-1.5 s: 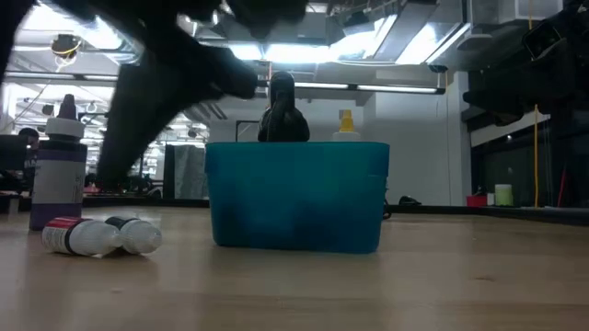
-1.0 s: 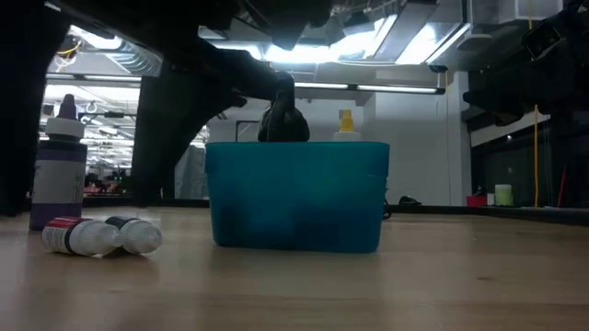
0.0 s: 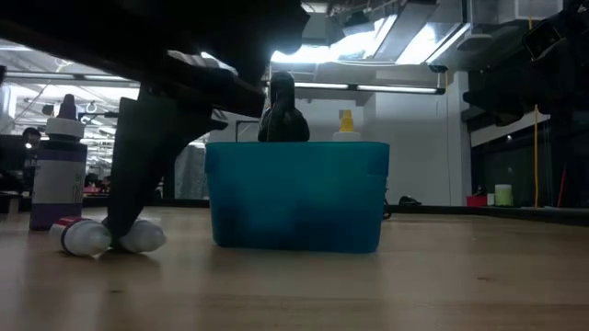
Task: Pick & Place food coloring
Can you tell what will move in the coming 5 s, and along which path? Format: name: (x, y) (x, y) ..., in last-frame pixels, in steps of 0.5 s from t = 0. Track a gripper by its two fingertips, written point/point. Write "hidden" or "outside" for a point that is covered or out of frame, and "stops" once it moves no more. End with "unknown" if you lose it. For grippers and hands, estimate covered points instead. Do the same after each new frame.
small red-labeled food coloring bottle: (80, 236) (70, 236) (59, 236) (49, 236) (27, 237) (5, 238) (3, 238) (3, 238) (2, 237) (0, 236) (0, 232)
robot's left gripper: (116, 230)/outside (110, 240)/outside (115, 238)/outside (75, 233)/(22, 240) (18, 189)/(5, 190) outside outside (6, 211)/outside (34, 230)/outside (16, 253)/outside outside

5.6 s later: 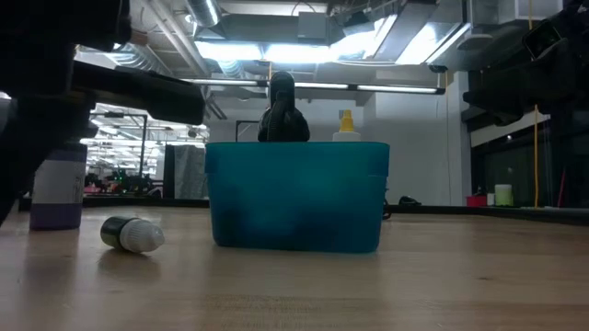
small red-labeled food coloring bottle: hidden hidden hidden hidden hidden (26, 127) hidden hidden hidden (273, 81) hidden
robot's left gripper: outside (20, 242)/outside (13, 253)/outside outside outside (26, 171)/outside outside outside outside (287, 30)/(284, 20) (291, 107)/(289, 101)

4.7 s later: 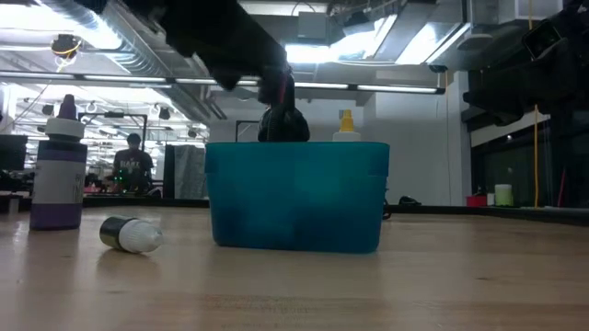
teal plastic bin: (297, 196) (290, 196) (282, 196) stops
robot's left gripper: (290, 68)/(288, 61) (296, 131)/(294, 127) (300, 170)/(299, 167) (300, 173)/(297, 169) (298, 173)/(295, 168) (259, 116)/(254, 104) (119, 95)/(44, 64) (30, 118)/outside (91, 138)/outside (139, 168)/(16, 158) (191, 229)/(94, 246)

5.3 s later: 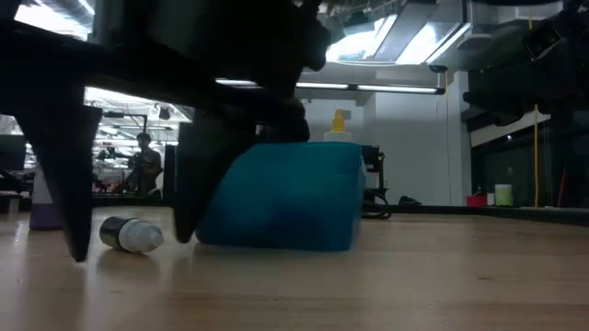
small dark-labeled food coloring bottle: (130, 234) (130, 234) (108, 237) (72, 181) (146, 42) hidden (357, 55) (349, 61) (336, 97) (336, 124) (338, 140)
robot's left gripper: (183, 237)/(92, 252) (162, 246)/(73, 258) (123, 246)/(87, 250) (86, 226)/(53, 227) (139, 55)/(114, 42) outside (365, 45)/(364, 34) (359, 66)/(359, 57) (343, 107)/(342, 101) (343, 124)/(342, 120) (342, 164)/(342, 161)

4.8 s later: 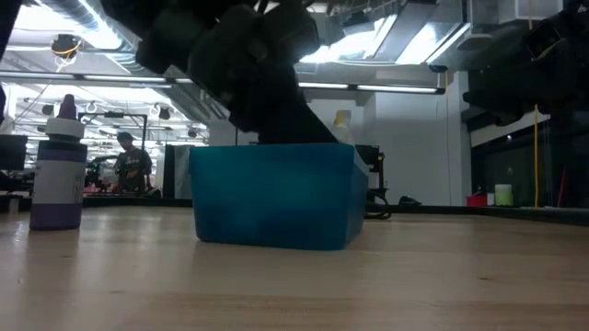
large purple food coloring bottle: (60, 167) (60, 167) (60, 167) (60, 167) (60, 167) (60, 167) (60, 167) (60, 167) (60, 167) (60, 167) (66, 155)
robot's left gripper: (342, 153)/(342, 150) (341, 176)/(340, 174) (339, 182)/(339, 177) (328, 166)/(329, 157) (257, 92)/(260, 64) (175, 95)/(195, 68) (118, 97)/(136, 87) (88, 113)/(107, 107) (70, 131)/(86, 129) (63, 138)/(75, 137) (59, 137)/(65, 136)

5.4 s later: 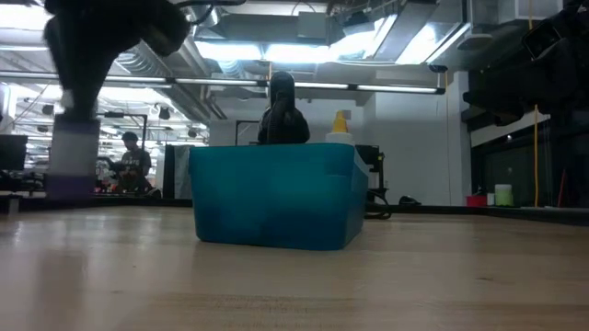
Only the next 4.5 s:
large purple food coloring bottle: (75, 140) (195, 101) (276, 115) (297, 155) (303, 172) stops
robot's left gripper: (76, 114)/(81, 112) (189, 77)/(195, 73) (271, 94)/(278, 89) (296, 131)/(304, 129) (298, 151)/(309, 149) (280, 115)/(298, 109) (227, 88)/(251, 78) (72, 63)/(94, 59) outside outside

